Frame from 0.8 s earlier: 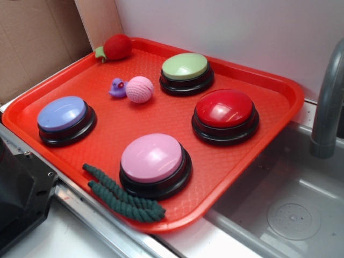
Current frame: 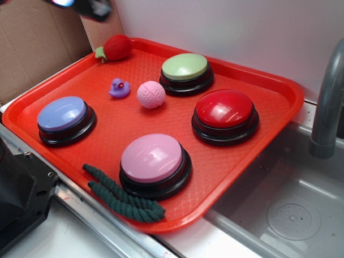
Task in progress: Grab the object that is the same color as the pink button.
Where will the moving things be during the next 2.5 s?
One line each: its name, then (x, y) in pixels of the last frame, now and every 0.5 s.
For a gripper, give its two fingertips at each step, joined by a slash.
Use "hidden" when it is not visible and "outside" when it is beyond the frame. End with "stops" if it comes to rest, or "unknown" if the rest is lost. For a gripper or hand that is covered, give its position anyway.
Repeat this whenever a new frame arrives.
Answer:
pink crocheted ball: (151, 95) (148, 96) (152, 100) (124, 68) (93, 33) (63, 0)
robot's right gripper: (79, 13)/(108, 25) (144, 78)/(166, 94) (147, 100)/(165, 114) (137, 91)/(151, 102) (81, 20)/(102, 26) outside

